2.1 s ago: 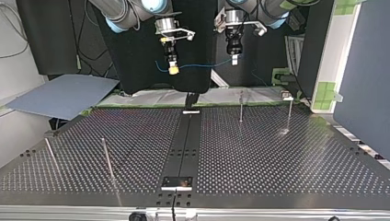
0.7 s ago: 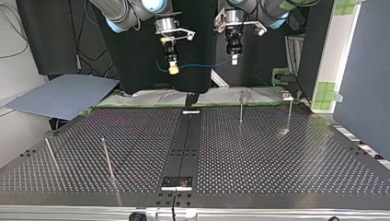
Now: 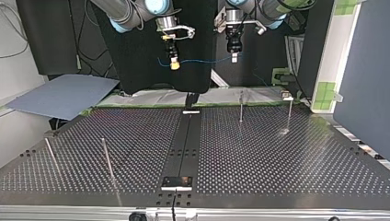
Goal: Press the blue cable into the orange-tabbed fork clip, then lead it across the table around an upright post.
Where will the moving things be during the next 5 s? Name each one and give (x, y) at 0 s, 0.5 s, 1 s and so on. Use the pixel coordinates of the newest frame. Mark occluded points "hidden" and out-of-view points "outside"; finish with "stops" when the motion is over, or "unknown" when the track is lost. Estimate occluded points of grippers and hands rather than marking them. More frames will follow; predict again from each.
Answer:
blue cable: (215, 62) (215, 64) (216, 65) (215, 68) (216, 71) (217, 74) (218, 76) (218, 77) (218, 81) (218, 85) (219, 88)
robot's left gripper: (235, 61) (235, 61) (235, 62) (237, 70) (250, 73) (246, 78) (248, 75) (246, 76) (242, 81) (245, 90) (255, 91)
robot's right gripper: (175, 65) (175, 65) (176, 65) (178, 69) (175, 72) (180, 76) (182, 81) (180, 83) (177, 81) (179, 84) (181, 87)

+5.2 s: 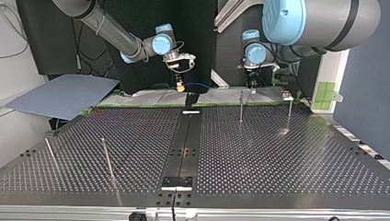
robot's left gripper: (254, 93) (255, 98) (256, 95) (254, 95) (254, 93) (252, 93) (250, 97) (251, 97) (250, 98) (251, 100) (252, 102)
robot's right gripper: (181, 87) (180, 87) (179, 87) (178, 85) (177, 85) (176, 85) (175, 86) (175, 86) (171, 87) (168, 88) (166, 91)

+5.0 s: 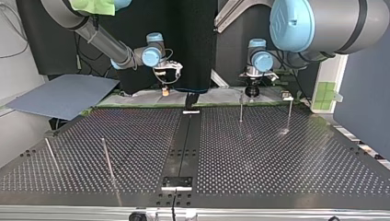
robot's left gripper: (252, 102) (254, 105) (257, 103) (256, 98) (253, 89) (252, 86) (246, 86) (249, 87) (247, 90) (246, 86) (246, 85)
robot's right gripper: (166, 91) (162, 95) stops

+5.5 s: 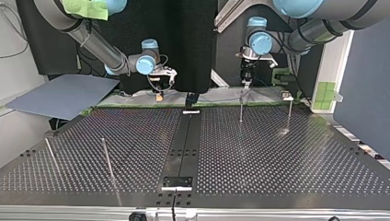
robot's left gripper: (246, 86) (246, 85) (238, 83) (229, 89) (222, 93) (227, 98) (227, 102) stops

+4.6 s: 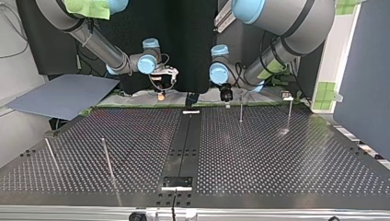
blue cable: (212, 101) (212, 101) (211, 103) (210, 105) (208, 110) (207, 119) (203, 128) (195, 138) (178, 150) (165, 155) (158, 158)
robot's left gripper: (228, 105) (228, 105) (226, 105) (217, 109) (214, 115) (212, 123) (211, 130) (212, 143) (208, 157) (198, 166) (183, 172)
robot's right gripper: (162, 96) (162, 95) (161, 96) (159, 102) (157, 111) (156, 121) (149, 133) (134, 142) (106, 151) (89, 153) (71, 156)

